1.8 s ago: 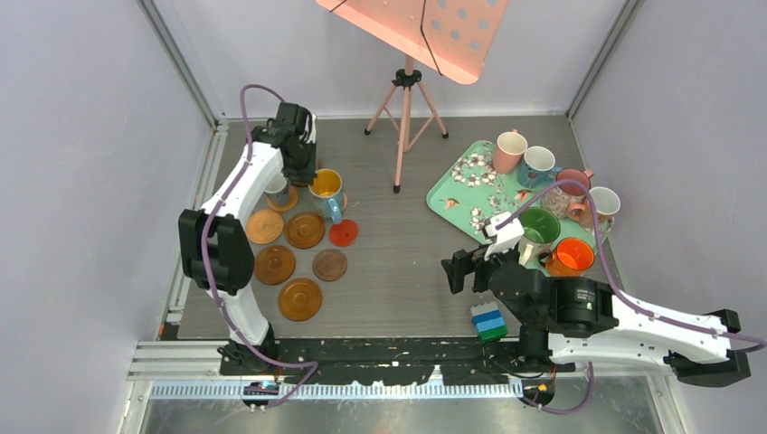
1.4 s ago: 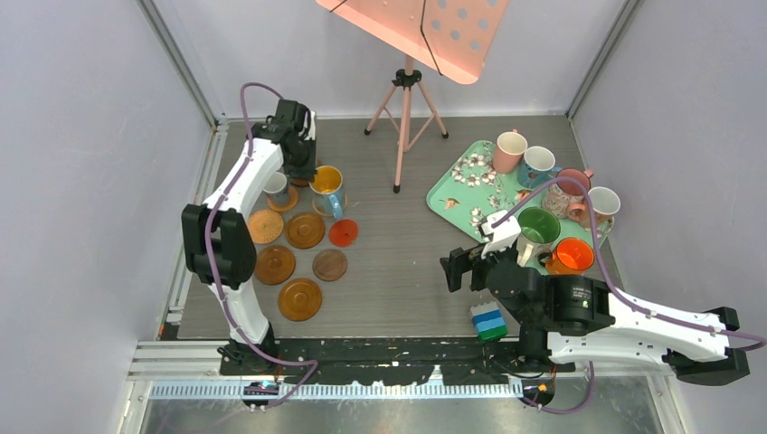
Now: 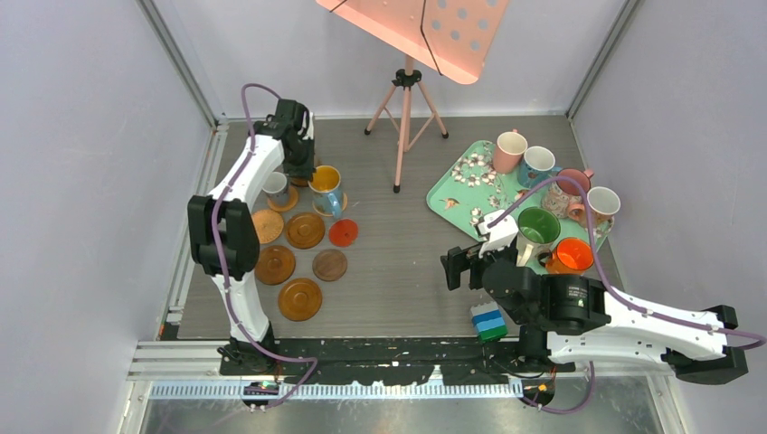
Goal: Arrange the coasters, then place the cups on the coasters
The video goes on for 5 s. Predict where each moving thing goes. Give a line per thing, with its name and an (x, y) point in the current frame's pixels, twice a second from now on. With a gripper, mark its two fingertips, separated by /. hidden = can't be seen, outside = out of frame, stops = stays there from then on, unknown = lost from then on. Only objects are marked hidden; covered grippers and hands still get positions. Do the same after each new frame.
cream mug with green interior: (538, 233) (538, 233) (538, 233) (537, 234) (535, 238) (533, 239) (514, 234) (463, 239) (423, 268) (414, 271) (411, 272)
robot's left gripper: (309, 178)/(310, 178) (304, 176)/(318, 175) (295, 161)/(328, 159) (299, 199)/(332, 201) (285, 237)/(319, 243) (279, 235)/(314, 241) (270, 234)/(307, 238) (262, 233)/(301, 235) (261, 234)/(299, 236) (264, 236)/(302, 238) (281, 242)/(315, 244)
robot's right gripper: (442, 257)/(478, 243) (443, 257)/(479, 243) (443, 251)/(480, 241) (488, 227)/(527, 232) (511, 220)/(535, 224) (517, 226)/(523, 226) (511, 213)/(514, 213) (442, 232)/(444, 231) (402, 270)/(404, 268) (395, 281)/(397, 279) (379, 268)/(394, 258)

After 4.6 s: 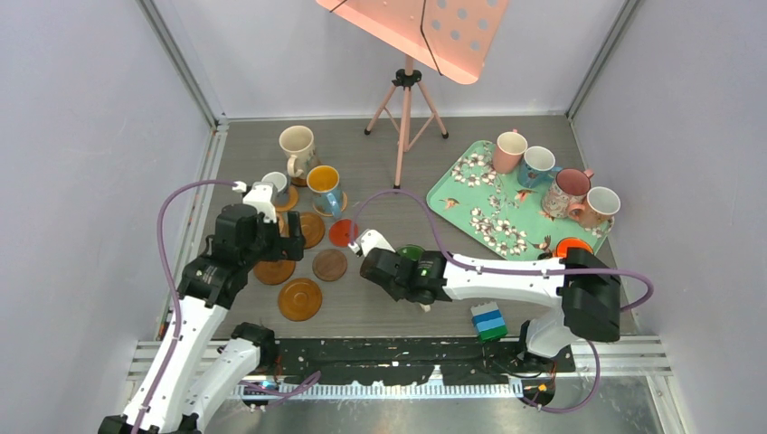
cream mug with green interior: (411, 272) (411, 272) (411, 272) (411, 272) (413, 275) (413, 281) (412, 285) (377, 274) (330, 259) (283, 244) (257, 230)
robot's left gripper: (266, 237)/(304, 239) (293, 246)/(325, 250) (346, 267)/(373, 275) (383, 252)/(401, 257) (391, 263)/(397, 265) (393, 265)/(395, 266) (390, 272)/(399, 275) (379, 272)/(380, 272) (320, 250)/(322, 250) (258, 249)/(259, 249) (235, 247)/(235, 246)
robot's right gripper: (394, 280)/(396, 278) (384, 257)/(400, 247) (460, 214)/(480, 212) (481, 233)/(501, 230) (483, 239)/(504, 236) (484, 242)/(505, 238) (485, 242)/(506, 239) (486, 242)/(507, 239) (485, 243)/(509, 239) (478, 244)/(516, 238) (477, 245)/(514, 239)

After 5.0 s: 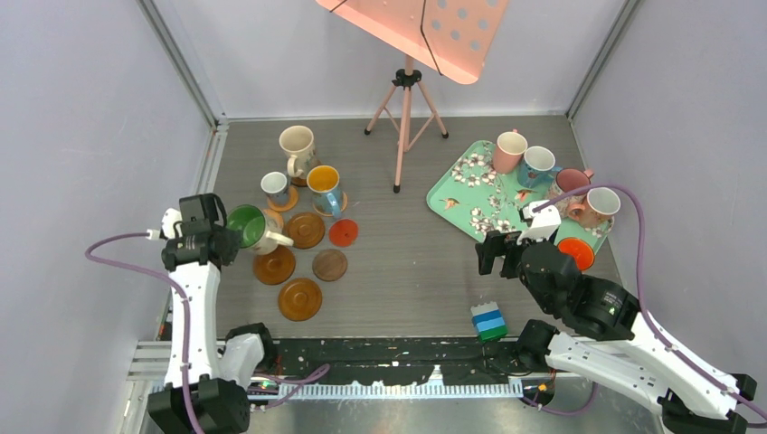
robot's left gripper: (235, 247)/(236, 245) (238, 244)/(238, 243) (235, 235)/(235, 234) (229, 222)/(230, 221) (232, 208)/(233, 207) (238, 203)/(240, 204) stops
robot's right gripper: (477, 245)/(514, 239) (479, 247)/(517, 241) (476, 247)/(513, 241) (473, 246)/(510, 239) (465, 252)/(501, 241) (461, 254)/(497, 242) (458, 254)/(493, 241) (455, 252)/(490, 238) stops

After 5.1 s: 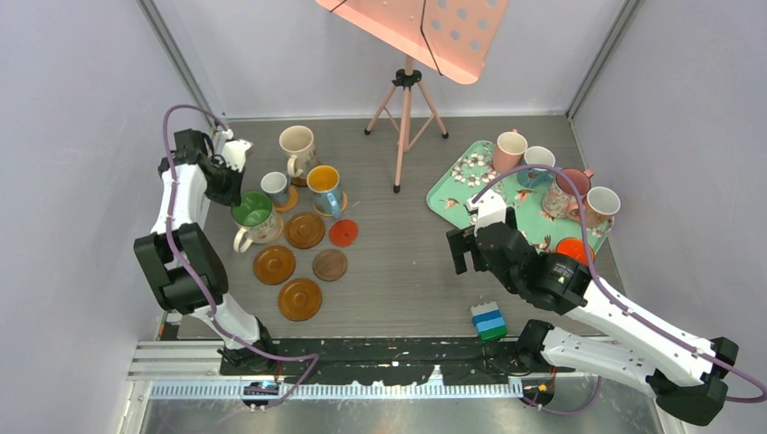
robot's left gripper: (238, 201)/(239, 202) (239, 199)/(240, 199) (239, 200)/(240, 201) (239, 199)/(240, 199) (236, 194)/(243, 197) (220, 179)/(245, 188) (260, 167)/(293, 192) (286, 217)/(317, 247) (287, 242)/(320, 253) (278, 241)/(314, 252) (264, 239)/(302, 247)
robot's right gripper: (455, 248)/(490, 234) (455, 247)/(490, 233) (455, 247)/(490, 233) (456, 246)/(491, 232) (456, 246)/(492, 232) (455, 246)/(490, 232) (448, 237)/(485, 226) (485, 222)/(525, 224) (540, 229)/(565, 239) (557, 230)/(576, 243) (549, 242)/(563, 251)

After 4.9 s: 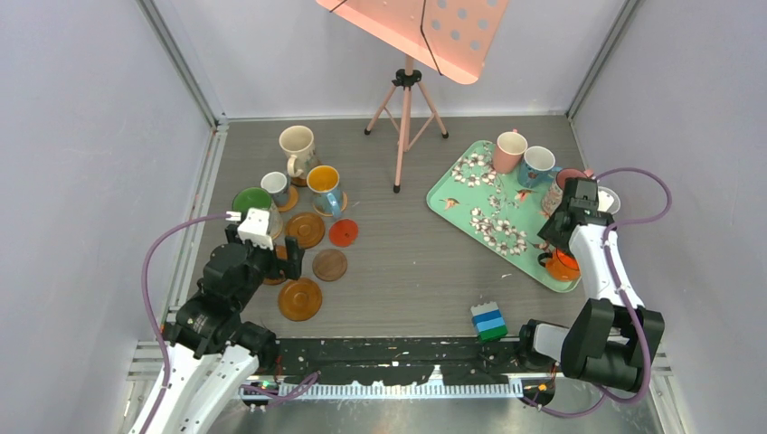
orange mug with black handle: (563, 261) (556, 259) (505, 224) (426, 236) hidden hidden (380, 273) (380, 273) (373, 272) (331, 244) (301, 231)
robot's left gripper: (265, 239)/(303, 247) (262, 241)/(300, 249) (247, 242)/(288, 246) (251, 244)/(290, 245) (280, 256)/(310, 253) (308, 268)/(329, 265) (328, 268)/(342, 266) (352, 264)/(365, 263) (358, 267)/(359, 267) (319, 236)/(320, 236) (279, 230)/(280, 230)
robot's right gripper: (549, 241)/(565, 252) (553, 243)/(553, 243) (505, 216)/(506, 216) (414, 227)/(415, 227) (376, 280)/(376, 280) (371, 285)/(373, 278) (376, 261)/(385, 248) (437, 246)/(451, 237) (459, 248)/(474, 241) (453, 252)/(478, 242) (449, 254)/(485, 241)

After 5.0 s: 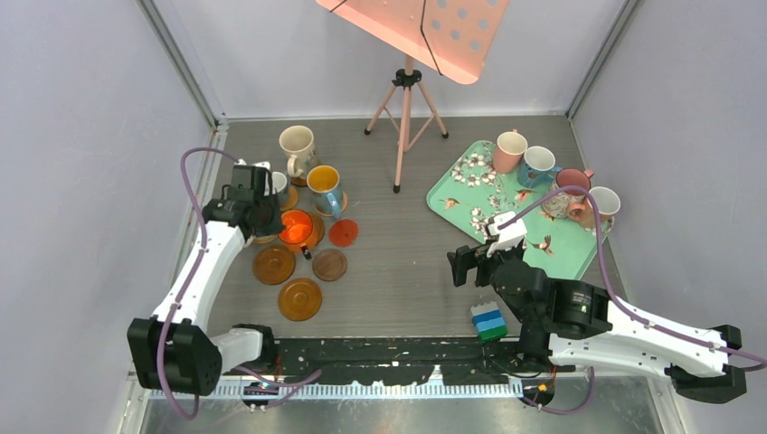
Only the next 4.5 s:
robot's left gripper: (278, 229)/(279, 228) (283, 219)/(284, 219) (282, 216)/(284, 216) (282, 218)/(284, 218) (283, 219)/(284, 219) (281, 218)/(284, 217) (277, 210)/(291, 207) (281, 222)/(313, 220) (286, 252)/(316, 255) (289, 255)/(320, 259)
robot's right gripper: (449, 254)/(485, 241) (449, 254)/(484, 241) (449, 254)/(484, 241) (449, 254)/(484, 241) (449, 254)/(485, 241) (449, 254)/(485, 241) (450, 252)/(487, 241) (502, 206)/(543, 212) (530, 170)/(550, 174) (528, 157)/(542, 157)

